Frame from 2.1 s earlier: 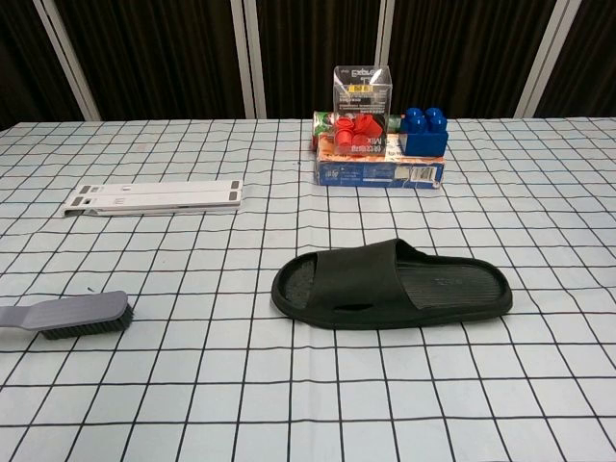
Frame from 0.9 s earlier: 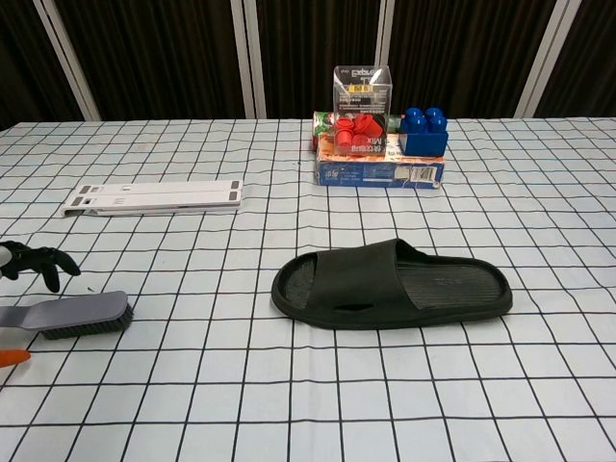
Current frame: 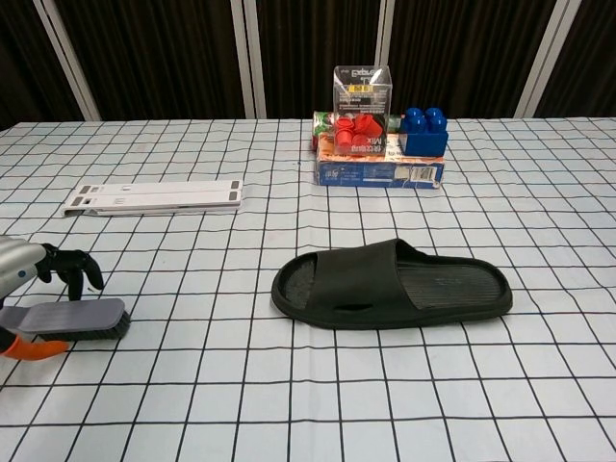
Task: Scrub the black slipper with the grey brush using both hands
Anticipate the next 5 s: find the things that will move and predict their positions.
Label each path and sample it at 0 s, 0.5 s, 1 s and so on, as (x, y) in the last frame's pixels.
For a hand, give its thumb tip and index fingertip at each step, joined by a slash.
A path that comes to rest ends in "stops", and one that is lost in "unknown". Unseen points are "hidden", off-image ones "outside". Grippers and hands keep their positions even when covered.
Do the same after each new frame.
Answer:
grey brush: (54, 319) (53, 322) (55, 326) (57, 302) (101, 252) (202, 230) (258, 222) (270, 209) (272, 217) (274, 218) (295, 231)
left robot hand: (68, 346)/(101, 288) (72, 344)/(101, 293) (78, 343)/(95, 303) (84, 317)/(97, 279) (135, 264)/(145, 230) (235, 236)/(243, 206) (290, 228)/(298, 199) (307, 218)/(316, 189) (311, 227)/(320, 198) (312, 228)/(321, 200) (332, 242)/(340, 214)
right robot hand: outside outside outside outside outside (608, 322)/(526, 223) (547, 324)/(466, 240) (445, 326)/(368, 267) (419, 346)/(355, 283) (414, 355)/(349, 308) (415, 363)/(370, 314)

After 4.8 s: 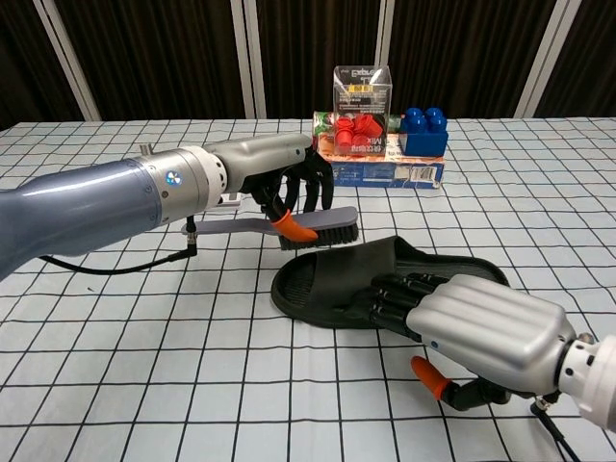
grey brush: (280, 227) (317, 237) (330, 241) (317, 248) (292, 261) (320, 243) (323, 243) (291, 237) (231, 230) (131, 255) (74, 293)
black slipper: (389, 285) (390, 286) (391, 287) (391, 287) (391, 288) (392, 288) (393, 288) (399, 287) (404, 286) stops
left robot hand: (318, 237)/(326, 209) (353, 249)/(362, 221) (365, 252)/(374, 224) (352, 257)/(361, 230) (325, 267)/(336, 237) (356, 257)/(366, 226) (362, 260)/(371, 228) (329, 255)/(342, 222) (268, 250)/(285, 215) (166, 277)/(190, 242) (105, 314)/(135, 277)
right robot hand: (414, 360)/(370, 312) (415, 366)/(371, 318) (417, 368)/(373, 320) (419, 370)/(373, 322) (419, 374)/(354, 326) (422, 374)/(351, 328) (425, 376)/(353, 329) (435, 365)/(363, 317) (492, 325)/(418, 272) (590, 282)/(535, 220) (614, 290)/(577, 226)

